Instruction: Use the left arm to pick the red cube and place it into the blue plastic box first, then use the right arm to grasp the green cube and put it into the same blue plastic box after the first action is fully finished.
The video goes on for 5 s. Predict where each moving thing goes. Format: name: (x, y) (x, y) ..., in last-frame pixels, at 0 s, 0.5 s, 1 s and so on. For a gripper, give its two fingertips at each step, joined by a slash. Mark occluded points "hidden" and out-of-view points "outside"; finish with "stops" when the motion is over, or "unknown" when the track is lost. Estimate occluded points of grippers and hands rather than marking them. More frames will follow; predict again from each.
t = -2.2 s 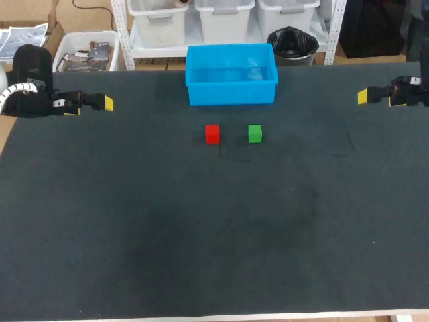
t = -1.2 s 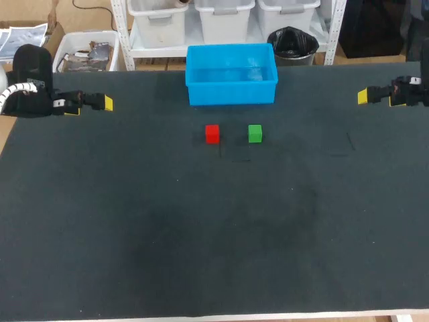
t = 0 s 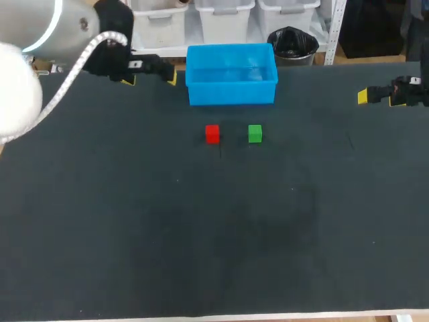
robot's left gripper: (134, 81)/(172, 81) (157, 79)/(199, 77) (171, 84)/(214, 83) (179, 89)/(222, 88) (180, 88)/(223, 87) (179, 88)/(221, 88) (180, 99)/(220, 98) (184, 112)/(223, 112) (186, 121)/(223, 120) (186, 130)/(223, 130) (184, 130)/(221, 131)

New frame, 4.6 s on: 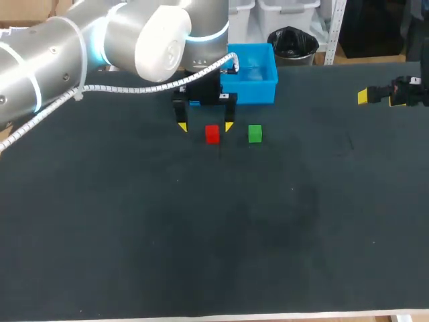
red cube: (212, 134) (212, 134) (212, 134) (212, 134) (212, 134) (212, 134) (212, 134) (212, 122) (212, 92) (212, 62) (212, 54)
robot's left gripper: (186, 129)/(223, 129) (186, 129)/(223, 130) (187, 128)/(223, 127) (187, 128)/(223, 127) (189, 129)/(226, 128) (188, 137)/(224, 135) (194, 139)/(221, 138) (207, 128)/(219, 128) (205, 88)/(218, 88) (205, 65)/(218, 63) (203, 48)/(215, 45)

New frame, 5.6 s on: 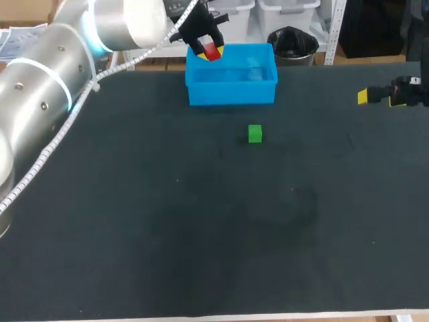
robot's left gripper: (206, 57)/(218, 54) (198, 58)/(223, 49) (189, 45)/(223, 39) (180, 44)/(214, 42) (174, 71)/(205, 67) (160, 97)/(189, 98) (146, 109)/(176, 112) (146, 109)/(175, 113) (151, 105)/(176, 114) (153, 107)/(175, 119) (153, 107)/(174, 119)

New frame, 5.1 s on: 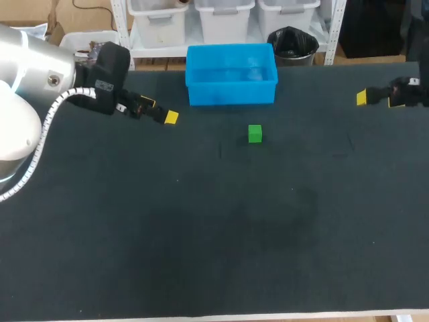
robot's right gripper: (361, 102)/(391, 104) (325, 95)/(357, 99) (294, 88)/(331, 91) (273, 83)/(312, 81) (261, 86)/(300, 83) (253, 87)/(292, 84) (251, 85)/(289, 83) (251, 85)/(289, 83) (247, 96)/(285, 93) (240, 102)/(277, 98) (238, 120)/(275, 117)

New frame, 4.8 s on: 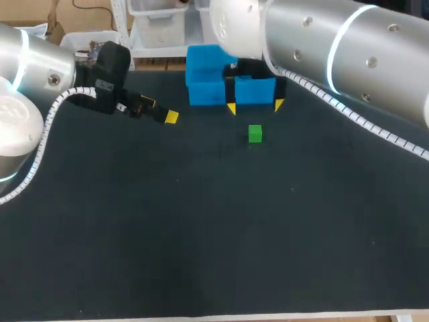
green cube: (255, 134) (255, 134) (255, 134) (255, 134) (255, 134) (255, 133) (258, 129) (263, 111) (263, 89) (271, 70) (275, 59)
robot's right gripper: (238, 113)/(275, 109) (240, 127)/(278, 124) (237, 134)/(273, 130) (240, 137)/(275, 134) (240, 140)/(275, 135) (245, 139)/(266, 136) (252, 135)/(264, 134) (257, 116)/(269, 114) (256, 95)/(269, 93) (263, 75)/(275, 74) (268, 62)/(278, 61)

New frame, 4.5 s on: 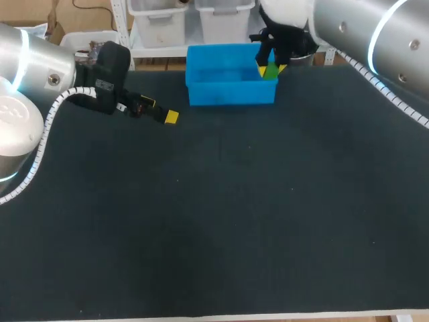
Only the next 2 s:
green cube: (271, 70) (275, 59) (269, 54) (258, 53) (249, 79)
robot's right gripper: (263, 75)/(275, 74) (268, 62)/(278, 61) (261, 57)/(271, 56) (251, 55)/(260, 54) (242, 54)/(258, 51)

